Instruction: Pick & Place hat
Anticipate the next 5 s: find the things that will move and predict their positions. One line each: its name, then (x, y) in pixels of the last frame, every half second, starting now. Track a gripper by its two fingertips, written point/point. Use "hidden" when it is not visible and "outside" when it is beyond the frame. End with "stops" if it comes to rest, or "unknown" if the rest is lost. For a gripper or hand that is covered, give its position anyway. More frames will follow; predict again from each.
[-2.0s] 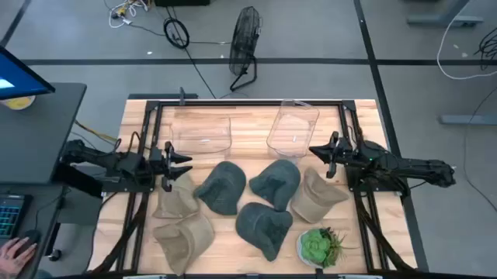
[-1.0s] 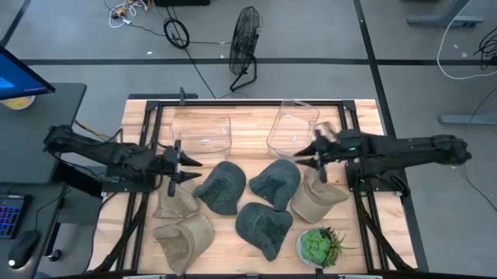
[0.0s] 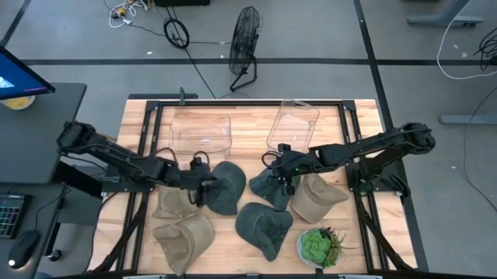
dark green cap: (221, 188) (222, 188) (224, 188) (222, 175) (206, 134) (201, 128) (203, 137) (205, 137) (207, 130) stops
robot's left gripper: (217, 180)/(219, 188) (215, 178)/(217, 185) (217, 183)/(218, 184) (209, 165)/(210, 166) (196, 121)/(196, 122) (198, 121)/(197, 122) (202, 134)/(201, 135) (202, 131)/(201, 135) (206, 121)/(204, 132) (208, 135)/(207, 146) (187, 172)/(188, 183)

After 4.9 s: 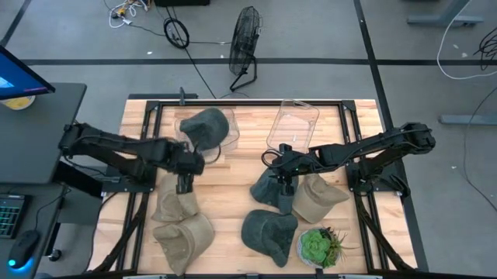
tan cap: (175, 199) (175, 199) (175, 199) (189, 192) (206, 183) (227, 177) (241, 169) (241, 163) (241, 165) (273, 127) (296, 125)
robot's left gripper: (191, 167)/(192, 178) (180, 188)/(182, 198) (172, 187)/(175, 197) (178, 193)/(178, 194) (204, 181)/(205, 182) (223, 170)/(223, 171) (244, 162)/(244, 162) (244, 162)/(244, 163) (243, 151)/(244, 157) stops
robot's right gripper: (269, 177)/(269, 169) (268, 176)/(268, 169) (267, 176)/(267, 169) (258, 174)/(258, 166) (241, 177)/(240, 166) (240, 179)/(239, 168) (242, 173)/(243, 158) (248, 162)/(249, 152) (249, 157)/(250, 156) (281, 124)/(281, 123) (302, 116)/(302, 115)

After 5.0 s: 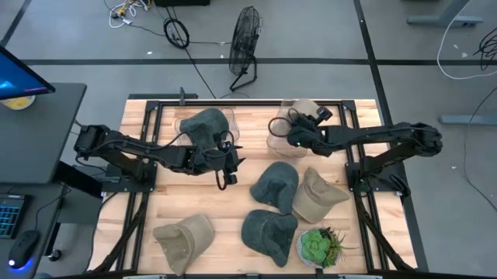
tan cap: (296, 125) (290, 135) (289, 138) (287, 139) (287, 139) (287, 139) (287, 139) (287, 139) (287, 139) hidden hidden
tan cap: (317, 196) (317, 196) (317, 196) (317, 196) (317, 196) (317, 196) (315, 195) (308, 177) (290, 150) (291, 143) (291, 139)
robot's right gripper: (302, 116)/(302, 115) (293, 125)/(294, 124) (287, 132)/(290, 126) (293, 153)/(296, 145) (316, 179)/(320, 172) (310, 185)/(313, 178) (309, 182)/(309, 181) (312, 168)/(312, 168) (301, 134)/(301, 134) (299, 125)/(299, 125) (294, 132)/(294, 132)

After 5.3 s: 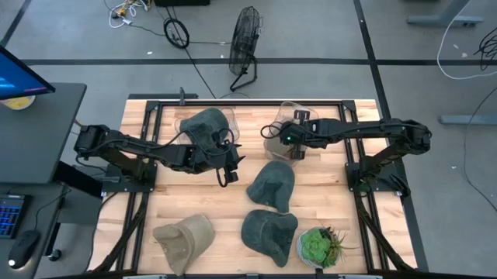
tan cap: (184, 242) (184, 242) (184, 242) (184, 242) (184, 242) (184, 242) (184, 242) (184, 242) (184, 242) (184, 242) (193, 236)
robot's left gripper: (242, 146)/(245, 156) (242, 146)/(245, 156) (241, 146)/(244, 156) (241, 146)/(244, 156) (241, 146)/(244, 156) (241, 146)/(244, 156) (241, 146)/(244, 156) (238, 147)/(241, 157) (207, 198)/(207, 208) (184, 227)/(183, 237) (187, 223)/(187, 230)
robot's right gripper: (291, 133)/(291, 131) (289, 135)/(291, 126) (289, 149)/(292, 140) (293, 142)/(293, 141) (299, 143)/(299, 142) (294, 147)/(294, 146) (291, 152)/(291, 149) (293, 151)/(294, 143) (273, 164)/(273, 155) (273, 170)/(272, 161) (266, 169)/(266, 160)

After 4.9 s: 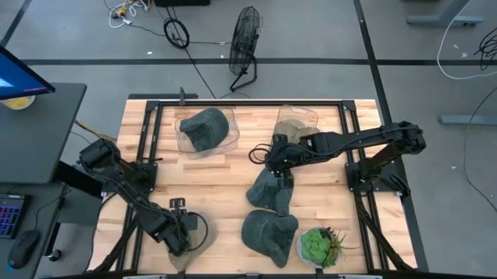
tan cap: (188, 240) (211, 220) (244, 184) (249, 174) (251, 167) (255, 164) (259, 160) (282, 148) (299, 139) (293, 141) (294, 140)
robot's left gripper: (186, 221)/(186, 230) (203, 206)/(203, 207) (230, 171)/(231, 173) (241, 165)/(242, 167) (244, 171)/(244, 172) (245, 165)/(245, 167) (242, 154)/(246, 163) stops
robot's right gripper: (268, 170)/(267, 160) (251, 174)/(250, 164) (238, 184)/(236, 174) (250, 166)/(249, 157) (254, 159)/(254, 150) (258, 155)/(258, 154) (264, 152)/(264, 151) (296, 115)/(296, 115) (299, 126)/(299, 126) (297, 134)/(297, 134) (296, 134)/(297, 131)

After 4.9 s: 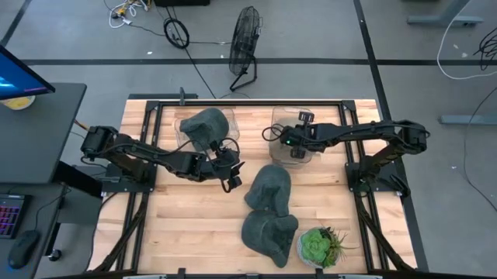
dark green cap: (269, 191) (269, 191) (269, 191) (269, 191) (269, 191) (269, 191) (260, 184) (245, 172) (224, 148) (214, 127) (212, 122)
robot's left gripper: (240, 152)/(244, 162) (240, 152)/(244, 162) (240, 152)/(244, 162) (240, 152)/(244, 162) (246, 172)/(248, 182) (260, 180)/(262, 190) (262, 184)/(263, 192) (257, 183)/(257, 183) (220, 144)/(220, 144) (208, 122)/(208, 123) (209, 120)/(209, 120)
robot's right gripper: (297, 134)/(297, 132) (292, 134)/(295, 124) (293, 144)/(294, 140) (297, 145)/(297, 144) (295, 144)/(298, 139) (289, 151)/(292, 143) (286, 151)/(289, 144) (286, 151)/(289, 144) (285, 151)/(288, 144) (283, 150)/(285, 143) (282, 150)/(284, 142)

